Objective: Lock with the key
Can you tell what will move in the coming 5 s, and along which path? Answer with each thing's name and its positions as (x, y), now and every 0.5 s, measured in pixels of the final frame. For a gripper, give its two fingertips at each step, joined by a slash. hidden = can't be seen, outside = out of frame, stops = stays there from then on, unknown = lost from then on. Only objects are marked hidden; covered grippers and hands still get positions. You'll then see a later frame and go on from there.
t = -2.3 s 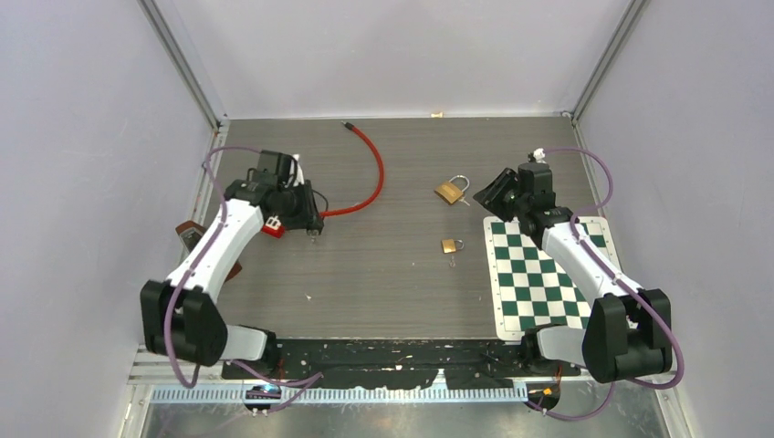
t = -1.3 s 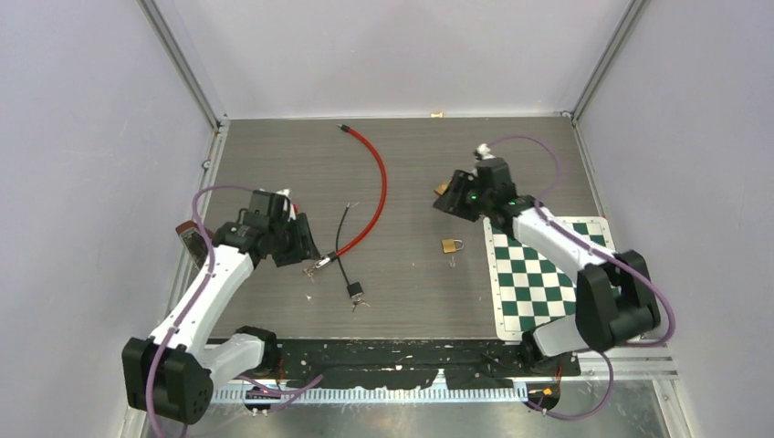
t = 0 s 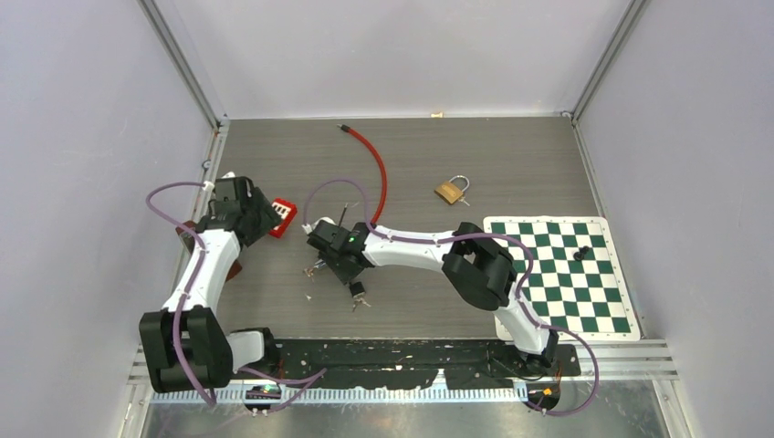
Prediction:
black cable lock: (346, 264) (341, 254) (339, 247) (341, 240) (344, 231) (346, 225) (341, 207) (341, 189) (347, 185) (352, 174) (363, 135)
small silver keys: (360, 304) (356, 288) (360, 271) (365, 260) (366, 250) (367, 244) (355, 243) (348, 243) (348, 244) (350, 240) hidden
robot's left gripper: (262, 233)/(279, 220) (256, 227)/(274, 214) (268, 212)/(285, 199) (269, 206)/(286, 194) (313, 226)/(328, 207) (330, 210)/(339, 198) (343, 195)/(343, 195) (354, 192)/(354, 193) (362, 193)/(362, 194) (362, 184)/(367, 191) (355, 175)/(368, 192)
robot's right gripper: (347, 278)/(351, 274) (350, 276)/(351, 276) (335, 245)/(335, 245) (339, 250)/(340, 249) (344, 226)/(344, 226) (345, 226)/(345, 226) (343, 223)/(347, 219) (366, 190)/(379, 180) (343, 157)/(350, 153) (339, 156)/(339, 155) (350, 124)/(351, 123)

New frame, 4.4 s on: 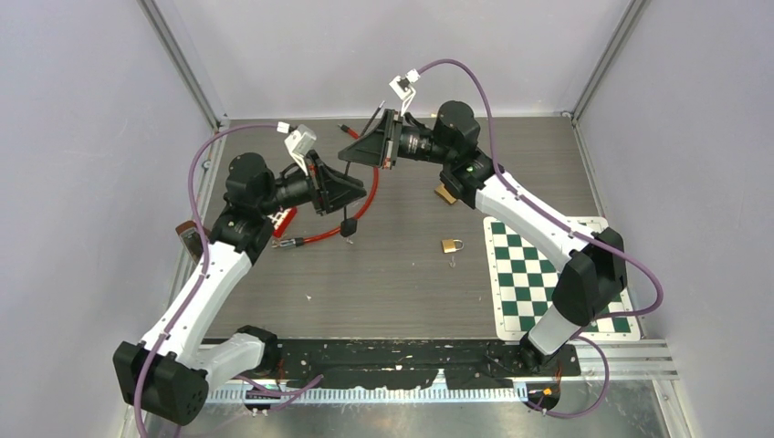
black cable lock: (351, 178) (362, 139) (370, 123) (373, 119) (375, 118) (375, 125) (370, 134) (374, 154) (380, 175) (379, 174) (374, 163)
small silver keys: (350, 240) hidden hidden hidden hidden (359, 195) (349, 199) (346, 212) (346, 227) (345, 231) (360, 215)
robot's left gripper: (363, 186)/(366, 190) (355, 175)/(369, 192) (369, 167)/(378, 182) (376, 173)/(381, 182) (376, 176)/(378, 180) (371, 174)/(375, 177) (353, 172)/(357, 176) (359, 198)/(362, 202) (358, 209)/(361, 214) (357, 215)/(360, 220) (368, 194)/(371, 199)
robot's right gripper: (339, 156)/(339, 156) (349, 127)/(350, 127) (362, 105)/(363, 105) (366, 102)/(366, 102) (368, 98)/(369, 99) (369, 113)/(384, 115) (413, 132)/(430, 130) (415, 128)/(434, 105) (428, 164)/(438, 139) (426, 155)/(427, 154) (408, 158)/(408, 157)

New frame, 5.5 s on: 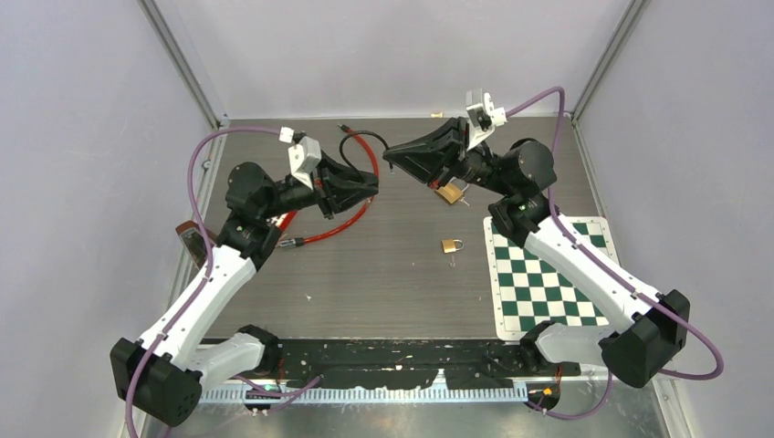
black cable lock: (362, 160) (355, 168) (353, 172) (351, 175) (348, 175) (344, 170) (341, 164) (339, 155) (339, 137) stops
small silver keys: (370, 202) (376, 205) (379, 207) (372, 209) (366, 206) (363, 201) (360, 197) (358, 189) (360, 175) (363, 175) (366, 184)
robot's left gripper: (377, 182)/(379, 188) (379, 188)/(380, 194) (378, 190)/(379, 196) (374, 194)/(376, 199) (370, 188)/(373, 192) (367, 192)/(369, 196) (364, 192)/(367, 197) (355, 172)/(359, 176) (356, 143)/(359, 146) (365, 160)/(366, 163) (366, 164)/(366, 168)
robot's right gripper: (384, 152)/(384, 151) (368, 166)/(368, 166) (364, 166)/(364, 165) (360, 172)/(360, 171) (356, 175)/(357, 175) (357, 180)/(357, 180) (357, 180)/(357, 179) (346, 169)/(360, 145) (365, 171)/(377, 149) (366, 181)/(368, 168) (363, 185)/(357, 176)

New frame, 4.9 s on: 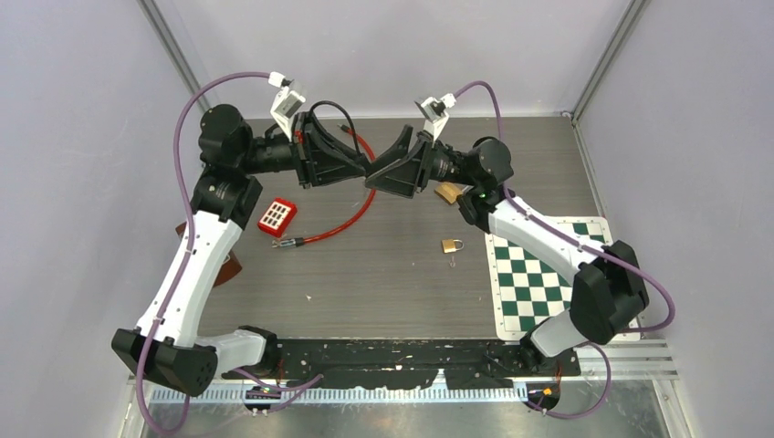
robot's right gripper: (365, 182)/(360, 172) (365, 187)/(357, 177) (360, 187)/(354, 182) (355, 182)/(354, 181) (353, 168)/(355, 166) (360, 186)/(371, 164) (362, 192)/(361, 171) (357, 190)/(354, 176) (355, 185)/(353, 175) (350, 174)/(351, 172) (352, 178)/(353, 176)

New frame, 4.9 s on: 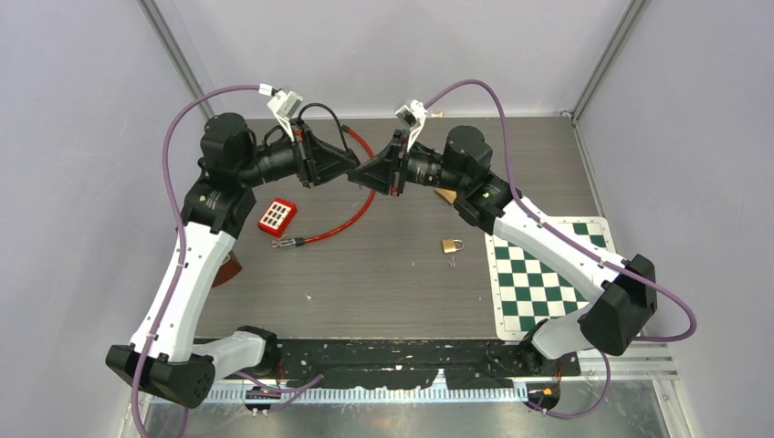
black cable lock: (329, 136) (324, 140) (316, 143) (302, 131) (309, 140) (314, 145) (318, 150) (323, 154) (326, 160) (329, 146) (331, 129)
small silver keys: (357, 185) (355, 190) (351, 192) (335, 165) (343, 175) (347, 182) (350, 191) (354, 198) (359, 201) (356, 193) (353, 185)
robot's left gripper: (352, 158)/(355, 161) (345, 163)/(347, 165) (339, 166)/(341, 168) (329, 151)/(331, 154) (341, 165)/(341, 169) (342, 167)/(342, 171) (341, 164)/(342, 167) (348, 183)/(349, 186) (351, 180)/(352, 183) (352, 158)/(356, 168) (355, 153)/(360, 161)
robot's right gripper: (351, 174)/(352, 172) (348, 182)/(348, 180) (345, 185)/(345, 182) (349, 204)/(351, 182) (338, 191)/(341, 174) (338, 184)/(339, 175) (338, 179)/(338, 178) (355, 199)/(355, 198) (357, 199)/(357, 198) (352, 182)/(352, 182) (348, 176)/(348, 175)

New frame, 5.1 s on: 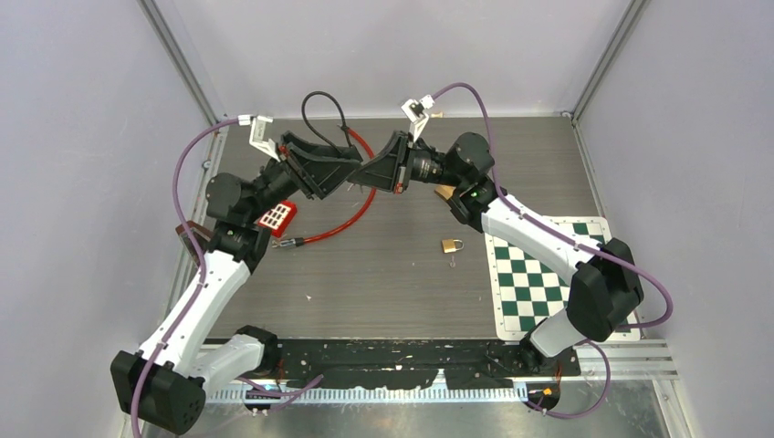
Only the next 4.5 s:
black cable lock: (331, 127) (331, 129) (331, 131) (316, 122) (306, 117) (319, 129) (328, 140) (326, 140) (319, 136) (341, 154)
small silver keys: (353, 184) (353, 184) (354, 184) (347, 162) (345, 155) (353, 179) (357, 189) (356, 190) (362, 204) (390, 188)
robot's left gripper: (356, 153)/(360, 161) (357, 153)/(359, 155) (355, 154)/(357, 156) (356, 158)/(357, 160) (337, 136)/(340, 138) (352, 156)/(353, 159) (355, 165)/(356, 168) (355, 165)/(356, 169) (343, 153)/(345, 155) (348, 162)/(350, 163)
robot's right gripper: (348, 176)/(348, 175) (348, 175)/(348, 175) (352, 177)/(352, 177) (356, 183)/(356, 182) (363, 203)/(364, 195) (353, 194)/(357, 176) (350, 184)/(351, 170) (349, 183)/(349, 181) (356, 201)/(356, 201) (378, 189)/(379, 188)

